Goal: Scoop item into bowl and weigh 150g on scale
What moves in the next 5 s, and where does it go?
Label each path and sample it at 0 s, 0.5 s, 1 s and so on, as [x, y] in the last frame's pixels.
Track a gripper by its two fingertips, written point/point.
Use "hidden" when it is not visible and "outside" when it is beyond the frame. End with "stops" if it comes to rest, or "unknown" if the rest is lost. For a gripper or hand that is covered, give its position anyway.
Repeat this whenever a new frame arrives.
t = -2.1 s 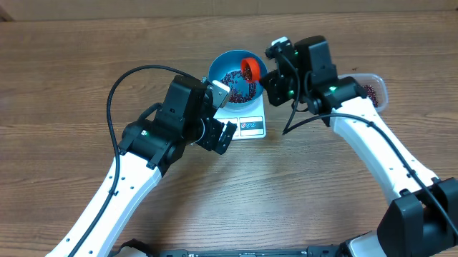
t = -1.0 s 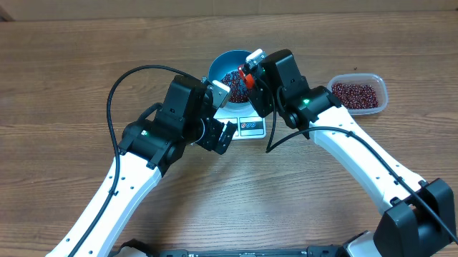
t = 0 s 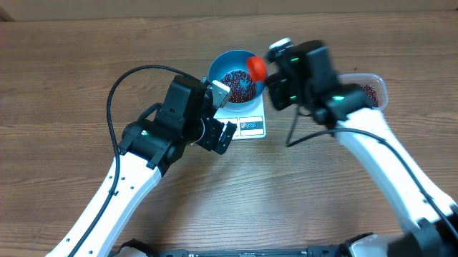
red measuring scoop: [258, 70] [349, 69] [359, 76] [368, 83] [373, 85] hidden hidden hidden hidden hidden [352, 96]
robot's right gripper: [272, 81]/[272, 81] [356, 82]/[356, 82] [358, 84]/[358, 84] [377, 94]/[377, 94] [378, 98]/[378, 98] [366, 102]/[366, 102] [350, 104]/[350, 104] [349, 104]/[349, 104] [348, 104]/[348, 104] [341, 103]/[341, 103] [356, 100]/[356, 100]

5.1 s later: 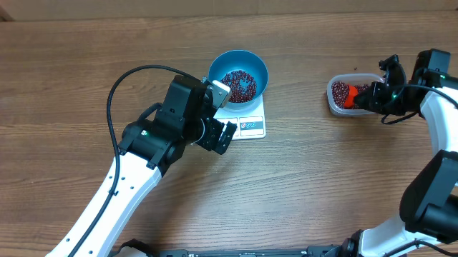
red measuring scoop: [352, 96] [353, 94] [364, 94] [359, 90] [344, 77] [309, 63] [255, 64] [249, 74] [244, 79] [248, 76] [247, 75]
robot's right gripper: [356, 100]/[356, 100] [362, 99]/[362, 99] [378, 101]/[378, 101] [376, 98]/[376, 98] [372, 86]/[372, 86] [329, 75]/[329, 75] [271, 71]/[271, 71] [266, 81]/[266, 81] [259, 85]/[259, 85] [262, 84]/[262, 84] [262, 84]/[262, 84]

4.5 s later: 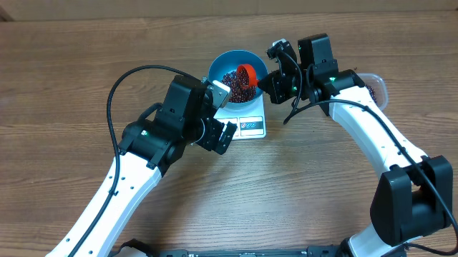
red measuring scoop: [248, 76] [247, 75] [247, 73] [251, 74] [254, 71] [252, 69] [249, 68] [245, 68] [244, 69] [244, 68] [313, 61]
robot's right gripper: [262, 84]/[262, 84] [262, 84]/[262, 84] [262, 82]/[262, 82] [266, 82]/[266, 82] [269, 82]/[269, 82] [267, 77]/[267, 77] [263, 80]/[263, 80] [259, 78]/[259, 78] [260, 77]/[260, 77] [259, 79]/[259, 79] [298, 63]/[298, 63]

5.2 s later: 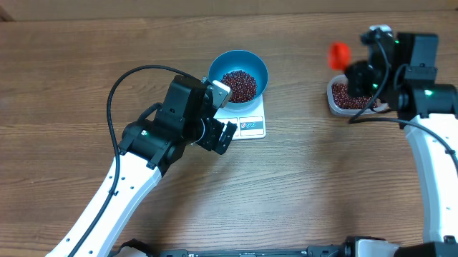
red measuring scoop: [341, 58] hidden hidden hidden [348, 97] [352, 97] [359, 94] [362, 88] [358, 75] [307, 69] [259, 70]
robot's right gripper: [350, 74]/[350, 74] [367, 94]/[367, 94] [356, 100]/[356, 100] [343, 104]/[343, 104] [351, 102]/[351, 102] [357, 103]/[357, 103] [373, 103]/[373, 103] [381, 99]/[381, 99] [379, 90]/[379, 90] [328, 80]/[328, 80] [274, 77]/[274, 77]

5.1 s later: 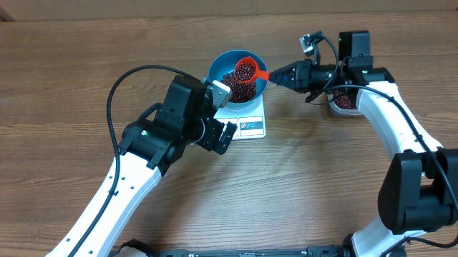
robot's right gripper: [272, 78]/[272, 78] [266, 79]/[266, 79] [261, 81]/[261, 81] [263, 80]/[263, 80] [263, 80]/[263, 80] [263, 82]/[263, 82] [265, 85]/[265, 85] [269, 85]/[269, 85] [263, 81]/[263, 81] stops

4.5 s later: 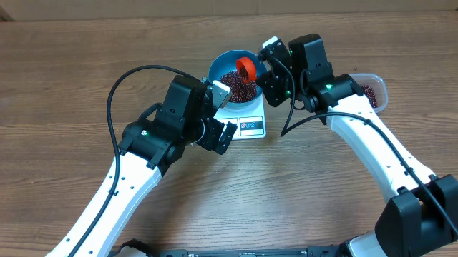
red measuring scoop: [248, 71] [246, 72] [245, 74] [248, 75] [245, 77] [248, 74] [278, 69] [369, 87] hidden hidden [349, 98]
robot's right gripper: [261, 81]/[261, 81] [262, 82]/[262, 82] [259, 84]/[259, 84] [261, 85]/[261, 85] [259, 88]/[259, 88] [259, 86]/[259, 86] [303, 63]/[303, 63] [373, 98]/[373, 98] [363, 102]/[363, 102] [346, 103]/[346, 103] [355, 103]/[355, 103]

